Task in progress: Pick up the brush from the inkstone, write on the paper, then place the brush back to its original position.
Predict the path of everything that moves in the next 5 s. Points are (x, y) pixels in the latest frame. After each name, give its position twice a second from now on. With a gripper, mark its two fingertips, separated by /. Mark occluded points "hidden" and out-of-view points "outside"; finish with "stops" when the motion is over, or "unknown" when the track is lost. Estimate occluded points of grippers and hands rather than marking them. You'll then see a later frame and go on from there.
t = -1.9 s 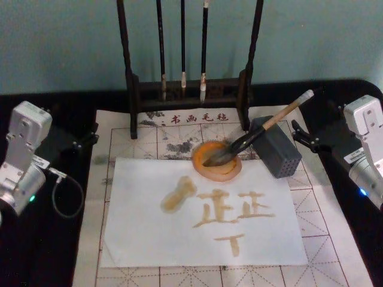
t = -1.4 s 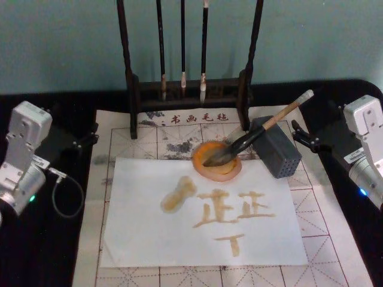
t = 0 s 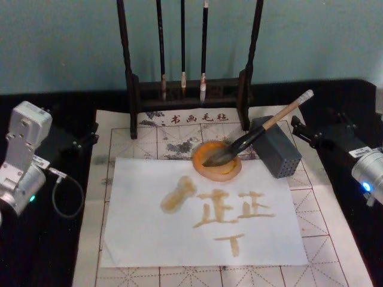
large calligraphy brush with wooden handle: (255, 132) (255, 132) (255, 132) (255, 132) (255, 132) (255, 132) (255, 132) (255, 132) (255, 132) (257, 122) (262, 110)
robot's right gripper: (294, 118)/(327, 110) (295, 105)/(320, 114) (286, 98)/(305, 115) (279, 94)/(297, 113) (276, 94)/(293, 113) (277, 94)/(293, 112) (280, 97)/(290, 108) (284, 102)/(288, 105) (284, 102)/(288, 105) (286, 87)/(290, 91) (284, 71)/(289, 72)

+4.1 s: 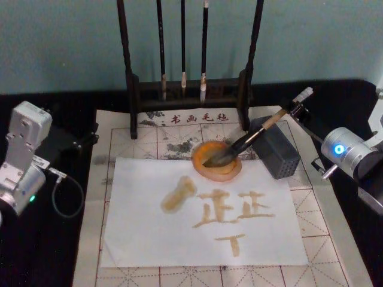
large calligraphy brush with wooden handle: (255, 132) (258, 118) (263, 109) (263, 118) (261, 139) (259, 163) (257, 182) (256, 188) (255, 194) (253, 198) (252, 201)
robot's right gripper: (284, 101)/(288, 105) (286, 82)/(290, 85) (284, 68)/(289, 69) (279, 76)/(284, 74) (273, 105)/(277, 101) (269, 131)/(273, 125) (264, 149)/(268, 143) (261, 157)/(265, 150) (260, 163)/(264, 155) (258, 167)/(262, 159) (256, 170)/(260, 162)

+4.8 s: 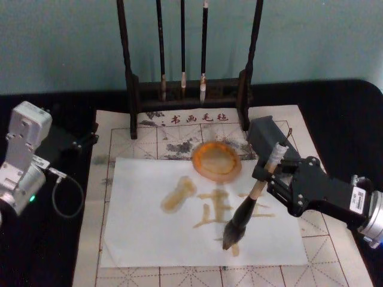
large calligraphy brush with wooden handle: (253, 199) (252, 205) (252, 209) (254, 210) (257, 192) (259, 160) (258, 131) (259, 118) (258, 115) (256, 118) (256, 121)
robot's right gripper: (257, 168)/(260, 161) (256, 174)/(259, 166) (257, 180)/(260, 172) (258, 181)/(261, 173) (264, 161)/(267, 153) (269, 124)/(274, 118) (274, 90)/(278, 87) (281, 74)/(286, 75) (282, 78)/(286, 81) (282, 82)/(286, 86) (283, 87)/(286, 91)

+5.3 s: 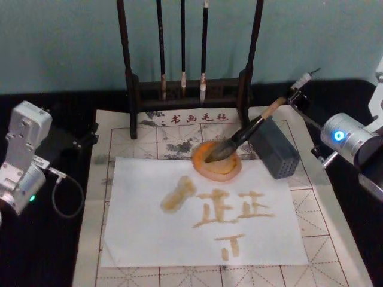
large calligraphy brush with wooden handle: (256, 123) (254, 126) (254, 127) (253, 129) stops
robot's right gripper: (282, 90)/(286, 94) (281, 93)/(285, 97) (280, 96)/(284, 100) (280, 96)/(284, 100) (278, 94)/(285, 101) (273, 89)/(288, 105) (272, 88)/(291, 107) (275, 89)/(293, 110) (286, 100)/(305, 120) (278, 114)/(304, 120) (266, 134)/(296, 126)

